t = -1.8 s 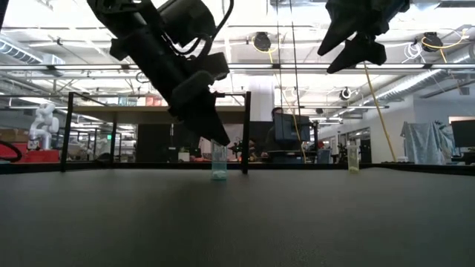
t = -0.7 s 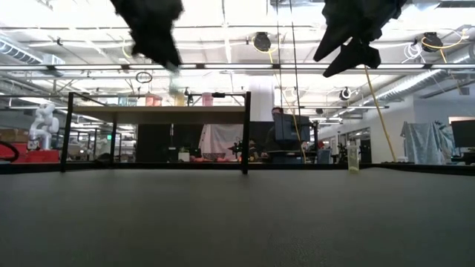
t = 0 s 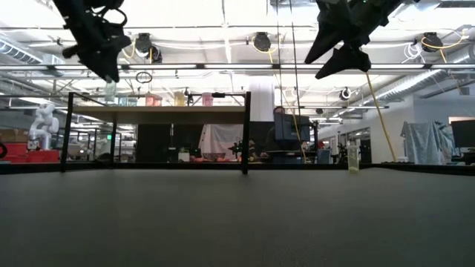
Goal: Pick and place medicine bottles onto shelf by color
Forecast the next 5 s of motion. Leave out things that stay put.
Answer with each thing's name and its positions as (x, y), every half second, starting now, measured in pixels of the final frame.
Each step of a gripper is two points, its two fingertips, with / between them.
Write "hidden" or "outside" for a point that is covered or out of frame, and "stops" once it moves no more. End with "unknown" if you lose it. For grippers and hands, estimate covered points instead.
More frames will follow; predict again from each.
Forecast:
left gripper: (108, 82)/(117, 82) (109, 78)/(121, 76) (111, 74)/(125, 70) (113, 70)/(129, 65) outside outside outside outside outside outside outside
right gripper: (305, 62)/(315, 78) (304, 62)/(315, 77) (303, 61)/(314, 77) (302, 60)/(313, 76) (303, 56)/(313, 74) (304, 53)/(313, 71) (305, 48)/(313, 67) (304, 45)/(311, 64) (302, 43)/(310, 62) (303, 43)/(310, 62) (317, 19)/(321, 42)

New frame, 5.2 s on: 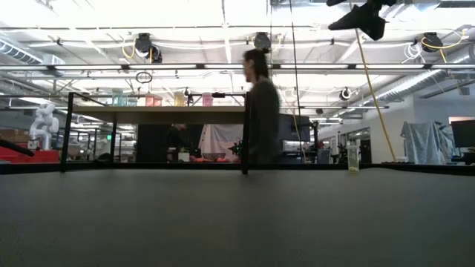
orange medicine bottle: hidden hidden hidden hidden hidden (131, 51) (146, 85) (140, 96) stops
left gripper: outside outside outside outside outside (124, 49)/(132, 42) (141, 82)/(148, 79) (135, 96)/(143, 94) (137, 98)/(145, 96) (148, 72)/(156, 67) (159, 46)/(167, 37)
right gripper: (327, 4)/(329, 28) (325, 8)/(327, 31) (325, 8)/(327, 31) (325, 8)/(327, 31) (324, 12)/(327, 34) (321, 23)/(325, 40) (318, 31)/(325, 47) (321, 36)/(328, 50) stops

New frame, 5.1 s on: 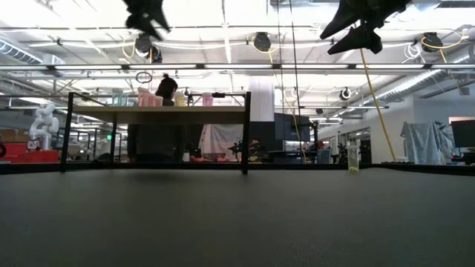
left gripper: (161, 41)/(169, 31) (232, 45)/(242, 33) (303, 48)/(315, 34) (324, 72)/(334, 63) (345, 97)/(354, 91) (367, 121)/(373, 120) (373, 105)/(381, 104) (312, 42)/(330, 33) (272, 9)/(280, 10) (268, 9)/(276, 9) (265, 8)/(273, 9)
right gripper: (321, 38)/(328, 53) (328, 24)/(335, 40) (335, 10)/(343, 28) (333, 8)/(341, 26) (331, 5)/(339, 25) (329, 3)/(337, 23) (340, 32)/(352, 46) (353, 102)/(367, 108) (341, 134)/(354, 136) stops

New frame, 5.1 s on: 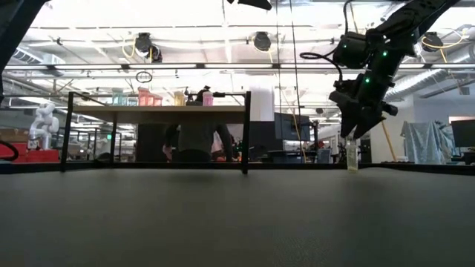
yellow medicine bottle: (352, 158) (352, 158) (347, 145) (322, 78) (296, 7) hidden hidden hidden hidden hidden (238, 11)
left gripper: (264, 8)/(272, 9) (263, 10)/(271, 11) (265, 18)/(278, 9) outside (235, 5)/(243, 6) outside outside outside outside outside (236, 12)/(249, 14)
right gripper: (343, 137)/(355, 139) (345, 149)/(358, 146) (342, 142)/(354, 141) (317, 76)/(325, 80) (290, 7)/(295, 16) outside outside outside outside outside (325, 0)/(326, 8)

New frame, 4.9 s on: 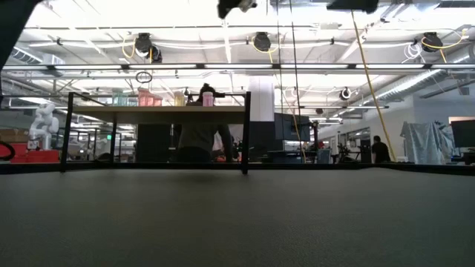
yellow medicine bottle: (246, 1) (209, 47) (189, 76) (181, 86) (173, 95) stops
left gripper: (243, 3)/(256, 5) (207, 49)/(218, 49) (187, 77)/(198, 75) (179, 87)/(190, 85) (168, 99)/(178, 101) (168, 100)/(180, 101) (168, 96)/(185, 93) (148, 32)/(167, 26) (133, 43)/(151, 41) (124, 79)/(140, 78) (120, 90)/(131, 90)
right gripper: (327, 0)/(327, 7) (320, 2)/(322, 12) (316, 6)/(322, 16) (316, 8)/(322, 19) (316, 12)/(322, 23) (316, 12)/(322, 23) (315, 12)/(321, 23) (314, 9)/(320, 22) (312, 10)/(318, 24) stops

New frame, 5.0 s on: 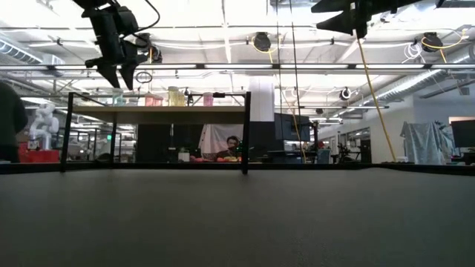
left gripper: (120, 90)/(131, 90) (118, 94)/(131, 96) (114, 91)/(126, 92) (112, 98)/(125, 99) (115, 97)/(126, 99) (117, 97)/(125, 98) (120, 97)/(125, 98) (121, 96)/(126, 97) (123, 94)/(127, 95) (124, 94)/(128, 95) (124, 100)/(128, 101)
right gripper: (311, 10)/(316, 27) (311, 9)/(315, 27) (310, 8)/(315, 26) (310, 7)/(315, 25) (310, 7)/(315, 25) (310, 6)/(314, 25) (310, 5)/(314, 25) (310, 4)/(314, 24) stops

